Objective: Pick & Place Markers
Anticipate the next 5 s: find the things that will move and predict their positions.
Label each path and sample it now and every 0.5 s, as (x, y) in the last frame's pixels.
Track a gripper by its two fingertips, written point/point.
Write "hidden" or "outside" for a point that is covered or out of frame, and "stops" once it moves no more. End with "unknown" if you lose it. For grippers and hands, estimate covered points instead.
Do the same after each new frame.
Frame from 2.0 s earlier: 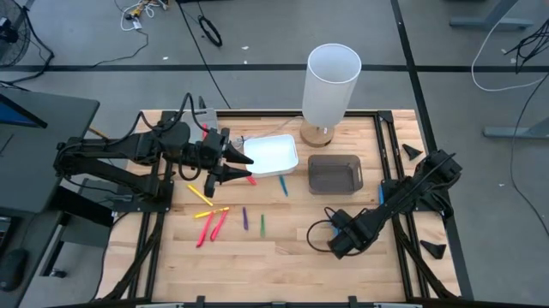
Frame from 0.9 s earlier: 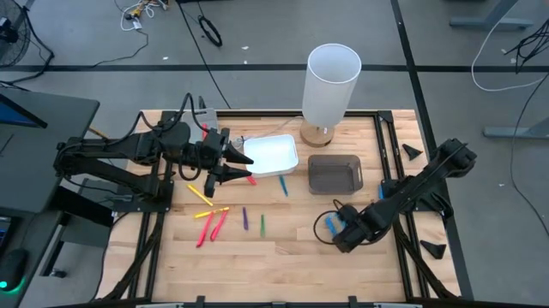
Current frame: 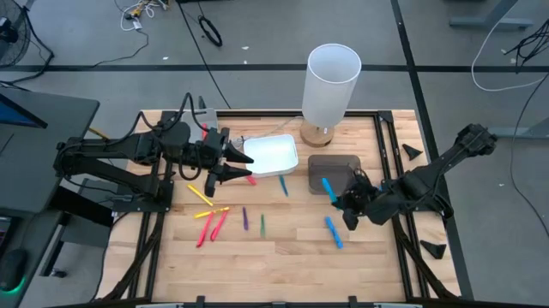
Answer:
light blue marker: (331, 193) (315, 175) (301, 173) (288, 171) (277, 170) (275, 171) (275, 169) (273, 173) (274, 171) (274, 168) (266, 159)
robot's left gripper: (254, 162)/(252, 172) (254, 162)/(252, 172) (256, 158)/(254, 168) (275, 156)/(274, 173) (284, 168)/(282, 185) (284, 170)/(282, 180) (284, 168)/(282, 179) (283, 169)/(280, 183) (283, 172)/(280, 184) (283, 172)/(282, 177) (275, 160)/(276, 162)
robot's right gripper: (332, 202)/(332, 201) (312, 184)/(312, 182) (308, 171)/(308, 169) (288, 172)/(288, 170) (271, 178)/(271, 176) (271, 177)/(272, 176) (271, 177)/(272, 176) (272, 180)/(272, 179) (271, 177)/(271, 175) (271, 179)/(271, 173) (288, 185)/(288, 171)

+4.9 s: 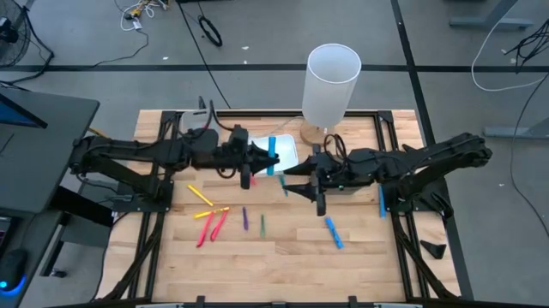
light blue marker: (271, 156) (248, 172) (226, 177) (213, 168) (202, 138) (192, 126) (197, 122) (202, 122) (208, 129) (211, 133) (213, 134)
robot's left gripper: (278, 158)/(279, 161) (254, 175)/(256, 176) (221, 189)/(224, 190) (214, 171)/(218, 171) (203, 141)/(206, 140) (193, 130)/(196, 129) (197, 124)/(201, 123) (201, 124)/(204, 123) (209, 131)/(212, 130) (208, 132)/(215, 130) (207, 133)/(218, 131)

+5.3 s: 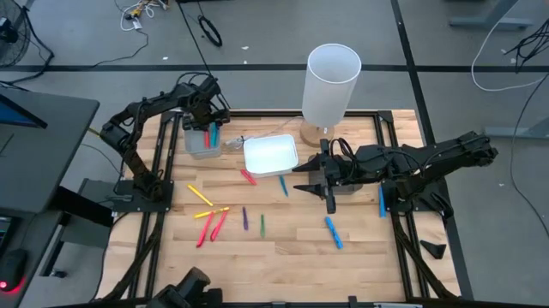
robot's left gripper: (209, 130)/(220, 128) (208, 114)/(219, 116) (201, 107)/(213, 112) (191, 114)/(201, 124) (216, 131)/(221, 144) (240, 158)/(240, 173) (269, 173)/(270, 189) (285, 175)/(286, 191) (285, 178)/(286, 193) (285, 182)/(286, 197) (285, 187)/(284, 202)
robot's right gripper: (293, 186)/(292, 172) (293, 186)/(292, 172) (293, 186)/(293, 172) (293, 186)/(293, 172) (293, 185)/(292, 171) (296, 185)/(295, 173) (300, 192)/(298, 178) (310, 186)/(310, 175) (323, 203)/(327, 197) (336, 207)/(345, 200) (341, 216)/(351, 211)

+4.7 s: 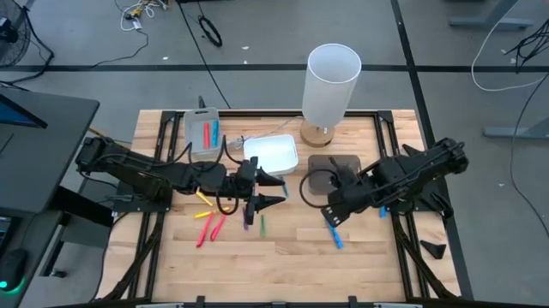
blue marker: (334, 233) (334, 233) (334, 233) (334, 233) hidden hidden (332, 218) (320, 200) (306, 178) (293, 167) (290, 170)
robot's left gripper: (285, 184)/(285, 199) (285, 187)/(284, 202) (285, 188)/(284, 203) (285, 188)/(284, 203) (285, 190)/(284, 205) (285, 189)/(284, 204) (285, 188)/(284, 203) (285, 181)/(286, 195) (285, 177)/(287, 190) (285, 171)/(287, 185) (285, 171)/(287, 184)
robot's right gripper: (335, 212)/(345, 205) (342, 220)/(353, 214) (333, 236)/(343, 232) (332, 244)/(342, 239) (332, 244)/(341, 239) (336, 244)/(339, 242) (335, 232)/(337, 231) (323, 197)/(325, 196) (307, 178)/(308, 176) (292, 176)/(293, 174) (290, 180)/(290, 178)

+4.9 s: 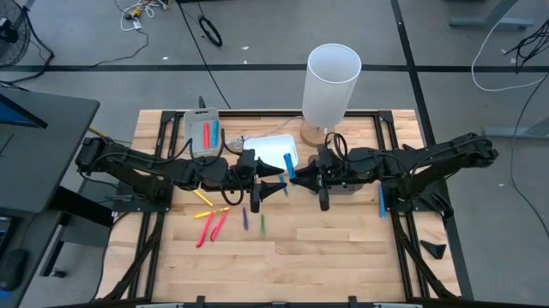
blue marker: (291, 169) (287, 174) (279, 172) (279, 172) (279, 171) (278, 170) (268, 176) (251, 189) (230, 194) (219, 181) (206, 151)
robot's left gripper: (285, 171)/(287, 184) (286, 165)/(288, 179) (286, 167)/(288, 181) (287, 170)/(287, 179) (287, 172)/(287, 176) (286, 166)/(287, 169) (272, 177)/(275, 178) (254, 190)/(257, 189) (229, 201)/(233, 200) (221, 181)/(224, 180) (209, 148)/(212, 146)
robot's right gripper: (290, 179)/(290, 177) (285, 183)/(285, 181) (277, 181)/(277, 179) (277, 181)/(277, 178) (277, 182)/(277, 178) (288, 186)/(289, 176) (293, 185)/(293, 174) stops

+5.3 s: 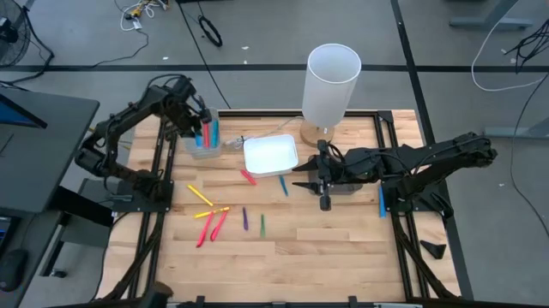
robot's left gripper: (198, 136)/(201, 135) (198, 134)/(201, 133) (200, 135)/(203, 134) (201, 136)/(208, 134) (212, 113)/(220, 114) (237, 126)/(242, 132) (265, 146)/(266, 155) (268, 169)/(266, 179) (266, 185)/(262, 196) stops
robot's right gripper: (292, 183)/(292, 171) (291, 184)/(291, 173) (291, 182)/(291, 172) (291, 183)/(292, 172) (292, 184)/(292, 173) (292, 184)/(293, 173) (290, 183)/(291, 172) (291, 189)/(292, 180) (292, 191)/(293, 182) (306, 193)/(312, 189) (334, 202)/(342, 200)

